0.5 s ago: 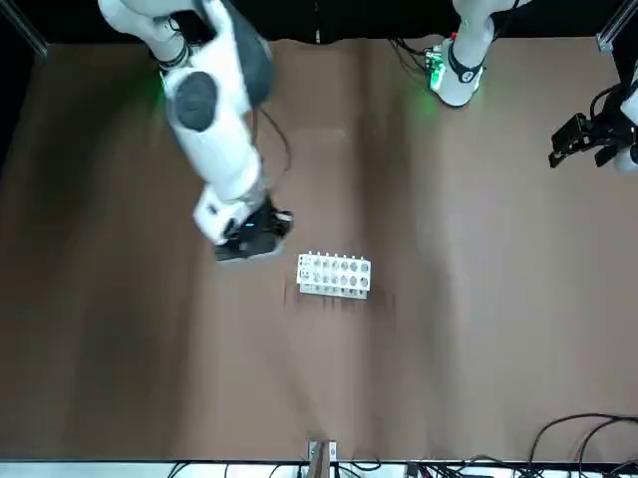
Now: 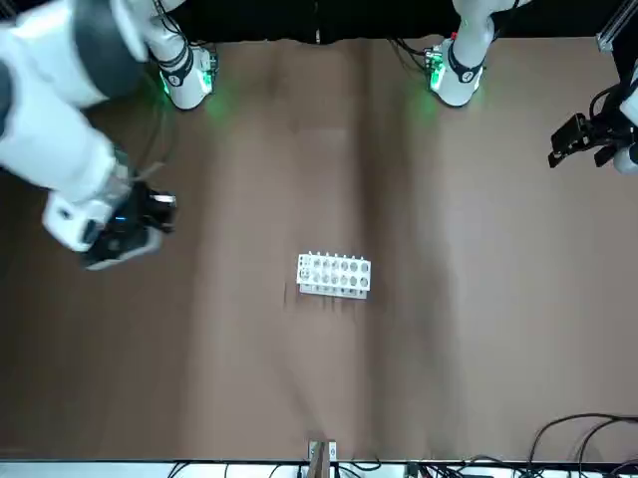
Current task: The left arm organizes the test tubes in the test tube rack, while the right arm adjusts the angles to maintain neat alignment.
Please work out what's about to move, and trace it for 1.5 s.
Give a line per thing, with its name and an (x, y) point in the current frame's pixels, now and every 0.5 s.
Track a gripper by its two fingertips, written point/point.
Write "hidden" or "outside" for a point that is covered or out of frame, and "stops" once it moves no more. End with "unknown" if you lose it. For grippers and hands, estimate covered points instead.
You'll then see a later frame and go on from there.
left gripper: (171, 229)/(159, 229) (113, 214)/(102, 212) (112, 192)/(99, 195) (115, 185)/(81, 191)

